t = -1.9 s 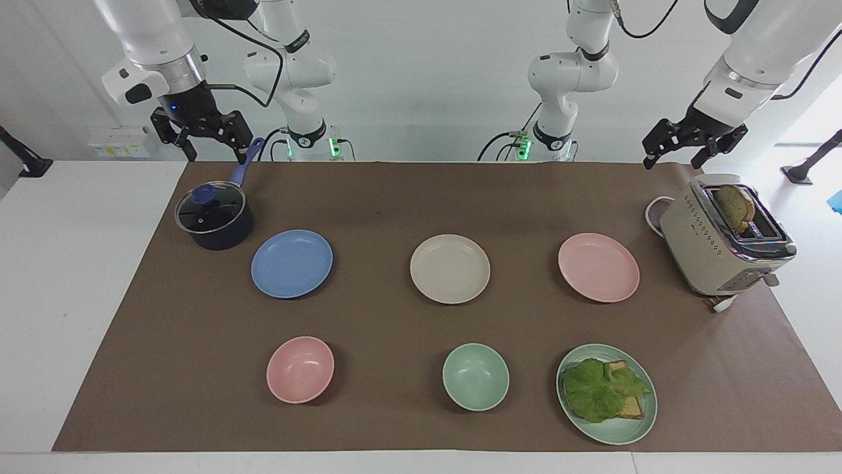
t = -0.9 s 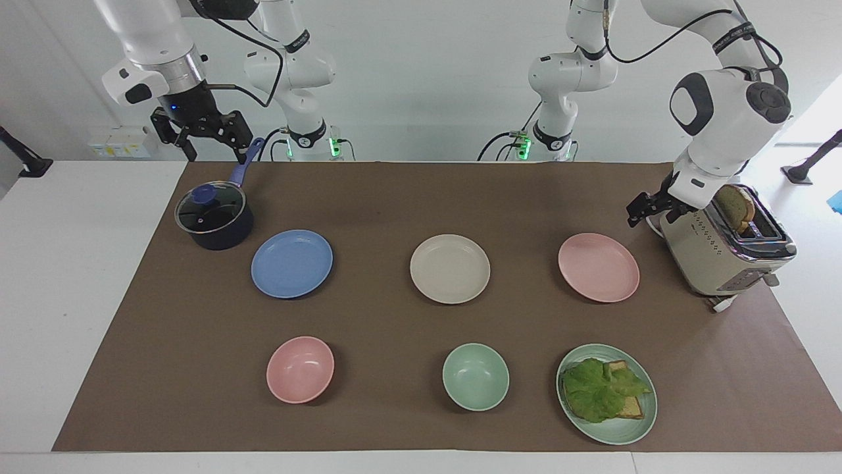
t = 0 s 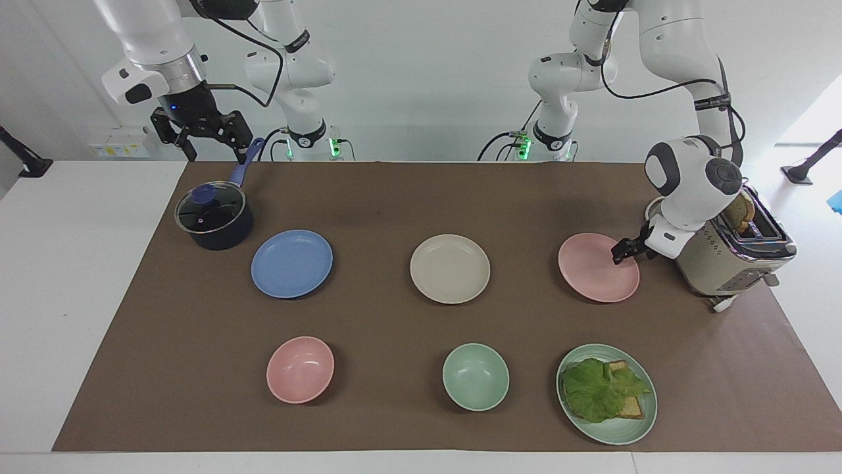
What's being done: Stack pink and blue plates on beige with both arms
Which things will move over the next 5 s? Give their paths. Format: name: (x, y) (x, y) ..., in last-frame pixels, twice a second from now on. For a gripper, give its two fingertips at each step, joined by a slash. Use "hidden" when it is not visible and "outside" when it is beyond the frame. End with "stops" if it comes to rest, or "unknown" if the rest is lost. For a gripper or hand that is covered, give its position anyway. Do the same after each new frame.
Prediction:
pink plate: (599, 267) (599, 267) (597, 265) (583, 256) (526, 259) (469, 258) (451, 260) (451, 263) stops
robot's left gripper: (618, 262)/(650, 257) (622, 265)/(636, 263) (632, 254)/(634, 254) (622, 244)/(623, 243) (563, 248)/(565, 248) (497, 247)/(499, 246) (481, 248)/(482, 248) (483, 248)/(484, 247) (476, 249)/(495, 245) (497, 256)/(524, 250) (568, 257)/(599, 251)

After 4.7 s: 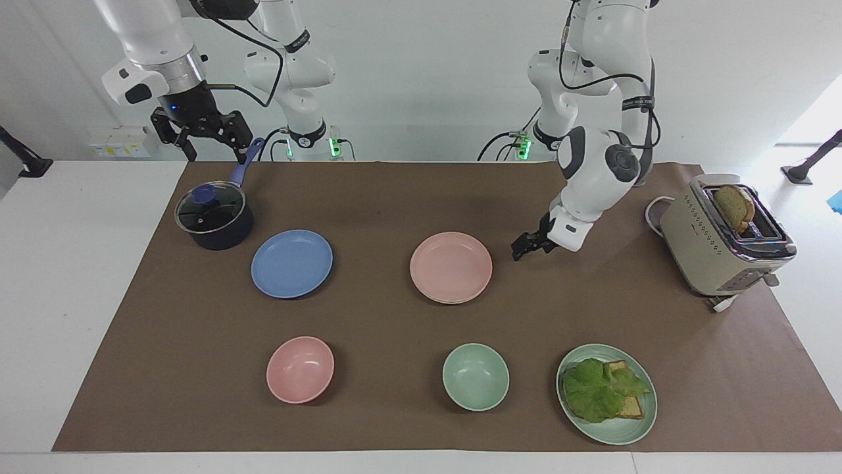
robot's left gripper: (519, 259)/(548, 252) (585, 255)/(617, 249) (611, 242)/(647, 238) (632, 208)/(672, 205) (636, 196)/(677, 193) (645, 187)/(687, 183) stops
robot's right gripper: (195, 158)/(241, 160) (195, 158)/(241, 160) (195, 158)/(241, 160) (193, 159)/(240, 161) (189, 166)/(236, 168) (205, 226)/(249, 225) (222, 264)/(262, 260) (230, 270)/(267, 265) (233, 271)/(266, 265) (252, 270)/(257, 269) (246, 268)/(248, 268)

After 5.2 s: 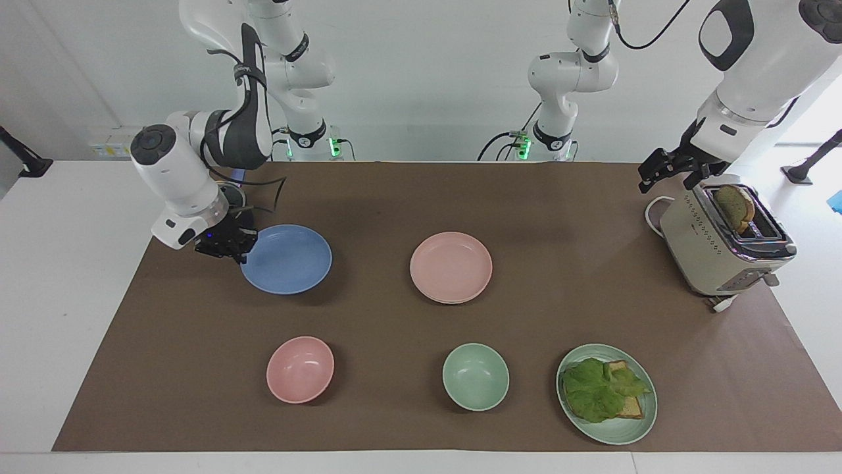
blue plate: (286, 259) (306, 232) (373, 235) (437, 248) (451, 260) stops
robot's right gripper: (241, 262)/(243, 261) (254, 233)/(256, 233) (328, 230)/(330, 230) (394, 243)/(396, 243) (410, 255)/(412, 255) (411, 258)/(413, 258) (405, 260)/(417, 260) (392, 255)/(428, 254) (345, 242)/(385, 242) (285, 231)/(327, 234) (237, 185)/(282, 188)

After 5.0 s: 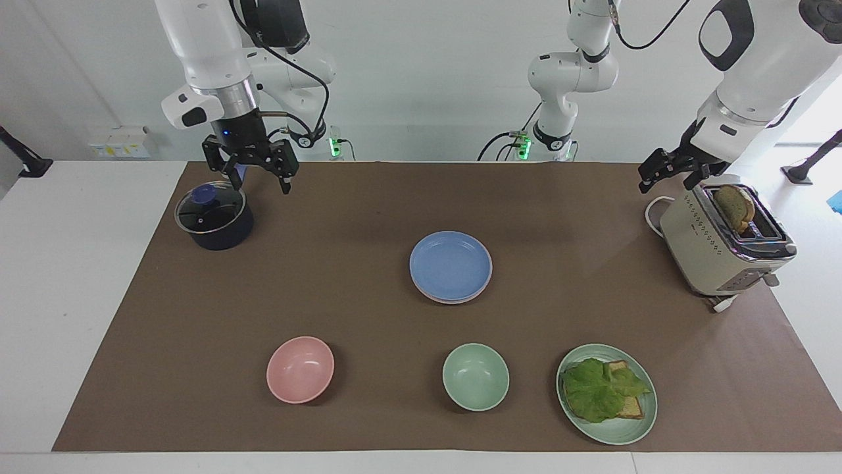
robot's right gripper: (240, 187)/(285, 191) (205, 161)/(250, 166) (194, 156)/(239, 162) stops

